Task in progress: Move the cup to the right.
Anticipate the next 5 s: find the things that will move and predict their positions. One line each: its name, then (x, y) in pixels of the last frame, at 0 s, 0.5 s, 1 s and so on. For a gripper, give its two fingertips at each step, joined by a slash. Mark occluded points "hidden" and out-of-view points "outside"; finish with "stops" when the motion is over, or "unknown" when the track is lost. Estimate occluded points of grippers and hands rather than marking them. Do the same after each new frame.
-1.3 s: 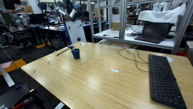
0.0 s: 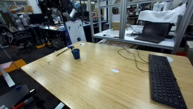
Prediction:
gripper: (65, 21)/(53, 23) (73, 30)/(62, 30) (75, 39)/(65, 38) (79, 44)/(70, 43) (79, 44)/(71, 44) (83, 48)/(76, 47) (84, 49)/(76, 47) (82, 52)/(75, 50) (82, 53)/(76, 51) (81, 53)/(79, 52) (80, 54)/(80, 54)

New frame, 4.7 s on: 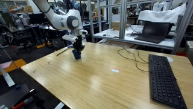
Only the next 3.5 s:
blue cup with marker: (77, 54) (77, 53) (82, 54) (87, 55) (91, 58) (92, 61) stops
gripper: (80, 54)/(79, 54) (80, 53)/(80, 53) (88, 50)/(87, 50) (92, 55)/(91, 55) (93, 59)/(93, 58) (95, 61)/(93, 60) (97, 56)/(91, 53) (96, 48)/(89, 45)

